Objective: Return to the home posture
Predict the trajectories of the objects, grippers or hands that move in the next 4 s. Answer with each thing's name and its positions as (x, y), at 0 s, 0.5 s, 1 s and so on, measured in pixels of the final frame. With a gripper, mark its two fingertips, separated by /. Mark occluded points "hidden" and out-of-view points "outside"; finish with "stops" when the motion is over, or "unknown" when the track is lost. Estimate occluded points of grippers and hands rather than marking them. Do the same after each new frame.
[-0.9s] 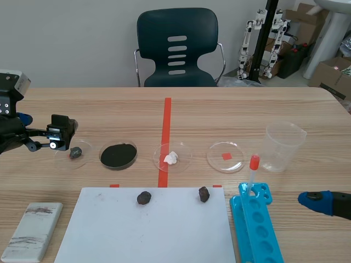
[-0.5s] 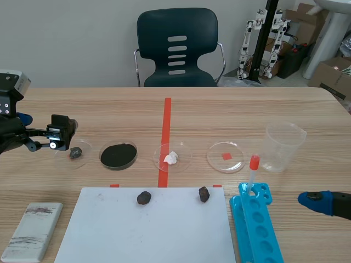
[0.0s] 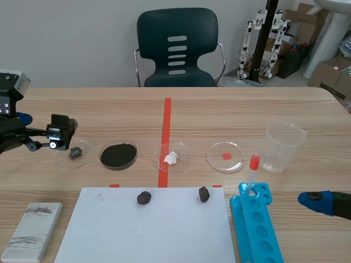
robot's left gripper: (30, 119)/(71, 122) (5, 108)/(54, 119) outside/(33, 185) outside/(29, 190) stops

